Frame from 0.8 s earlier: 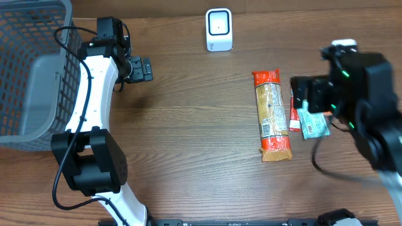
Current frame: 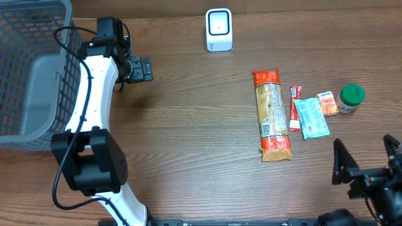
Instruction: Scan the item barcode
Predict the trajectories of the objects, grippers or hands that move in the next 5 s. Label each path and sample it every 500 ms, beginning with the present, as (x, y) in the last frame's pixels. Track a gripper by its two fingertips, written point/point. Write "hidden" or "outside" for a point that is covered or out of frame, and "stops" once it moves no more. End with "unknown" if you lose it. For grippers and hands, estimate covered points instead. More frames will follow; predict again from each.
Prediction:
robot's left gripper: (118, 80)/(148, 75) (118, 80)/(148, 75) (118, 80)/(148, 75) (118, 80)/(148, 75) (118, 80)/(148, 75) (118, 80)/(148, 75) (118, 80)/(148, 75) (119, 74)/(150, 70) (89, 59)/(132, 55) (90, 70)/(133, 66) (94, 110)/(136, 107)
robot's right gripper: (337, 140)/(384, 134) (324, 130)/(366, 121) (323, 129)/(364, 116) (306, 125)/(339, 118) (299, 129)/(330, 125) stops

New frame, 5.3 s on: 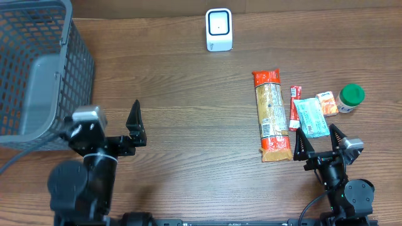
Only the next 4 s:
robot's left gripper: (91, 104)/(135, 102) (93, 114)/(139, 117) (105, 122)/(146, 124) (119, 124)/(155, 126) (128, 133)/(160, 133) stops

